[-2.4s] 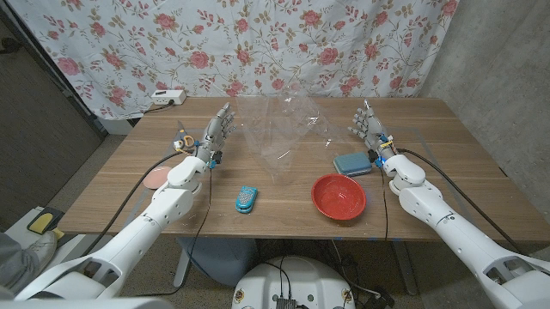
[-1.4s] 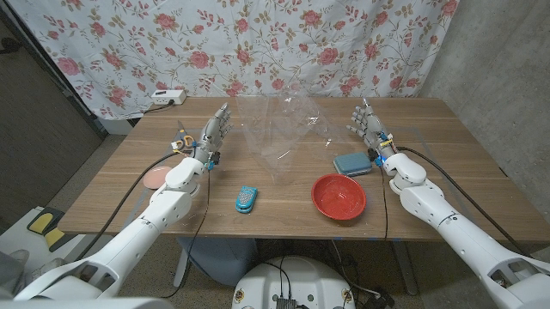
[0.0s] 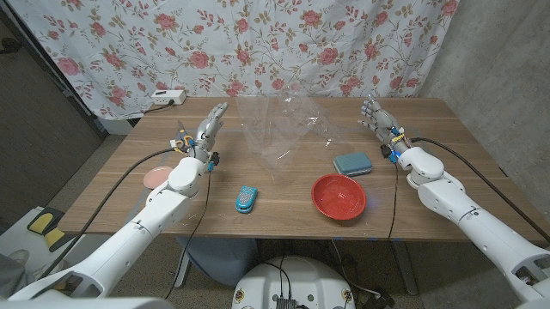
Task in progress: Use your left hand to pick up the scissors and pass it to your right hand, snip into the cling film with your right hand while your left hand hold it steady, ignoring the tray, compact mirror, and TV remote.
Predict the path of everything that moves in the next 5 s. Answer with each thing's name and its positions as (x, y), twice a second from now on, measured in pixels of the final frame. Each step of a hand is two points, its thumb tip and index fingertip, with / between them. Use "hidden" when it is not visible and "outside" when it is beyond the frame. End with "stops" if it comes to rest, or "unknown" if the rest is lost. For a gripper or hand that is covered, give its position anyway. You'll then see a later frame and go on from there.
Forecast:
left hand: (227, 103)/(222, 106) (222, 102)/(213, 104) (217, 100)/(207, 102) (213, 98)/(201, 99) (211, 97)/(197, 98) (209, 96)/(194, 96) (209, 96)/(193, 94) (209, 98)/(193, 93) (210, 100)/(194, 93) (210, 103)/(194, 92) (207, 102)/(188, 91)

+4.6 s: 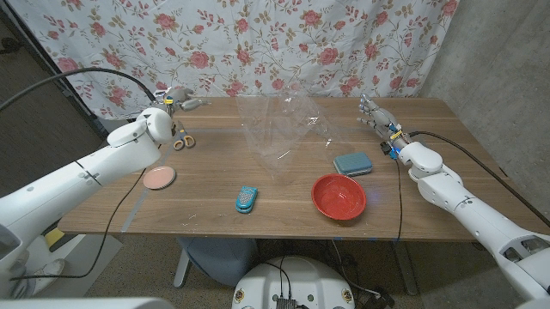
left hand: (211, 103)/(194, 92) (206, 102)/(187, 91) (200, 101)/(184, 92) (197, 103)/(182, 96) (194, 105)/(179, 100) (192, 106)/(177, 102) (193, 109)/(176, 106) (192, 111)/(175, 110) (189, 111)/(174, 115) (187, 112)/(172, 120) (187, 113)/(168, 128)

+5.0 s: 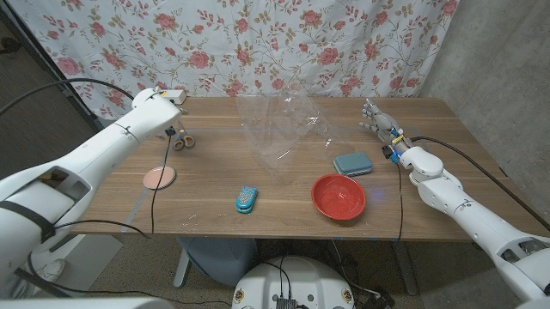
left hand: (187, 113)/(168, 128) (186, 116)/(168, 130) (185, 118)/(167, 132) (184, 121)/(166, 134) (184, 126)/(168, 137) (185, 130)/(170, 140) (185, 132)/(171, 139) stops

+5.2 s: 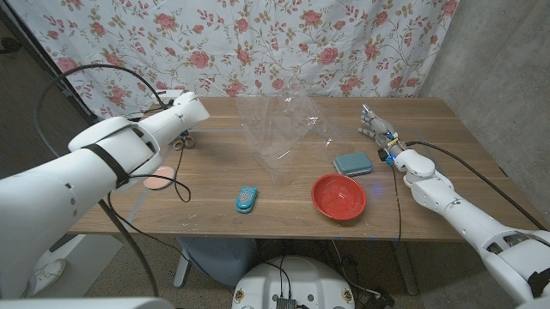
robot's left hand: (179, 130) (178, 130) (179, 131) (181, 131) (184, 129) (185, 130) (185, 131) (187, 132) (191, 132) (192, 133) (195, 134)

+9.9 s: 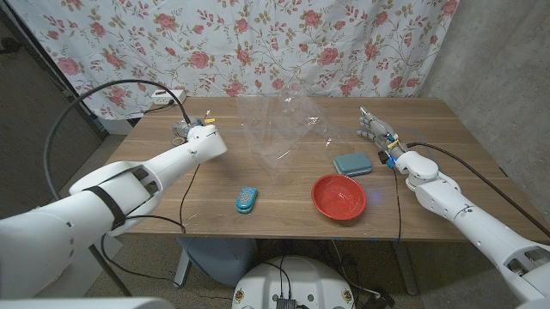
grey and yellow scissors: (185, 136) (189, 127) (201, 116) (210, 109) (218, 104) (225, 100) (232, 97) (242, 92) (252, 87) (264, 83) (270, 82)
left hand: (189, 132)/(183, 129) (195, 122)/(189, 118) (207, 112)/(200, 106) (215, 106)/(208, 101) (223, 101)/(215, 96) (230, 97)/(222, 92) (237, 92)/(230, 88) (247, 88)/(239, 84) (258, 83)/(249, 80) (268, 79)/(260, 77) (274, 79)/(266, 76)
right hand: (361, 107)/(360, 117) (362, 107)/(360, 117) (363, 107)/(361, 118) (364, 107)/(363, 118) (366, 107)/(365, 118) (368, 108)/(367, 118) (370, 108)/(368, 118) (372, 108)/(370, 118) (374, 108)/(371, 118) stops

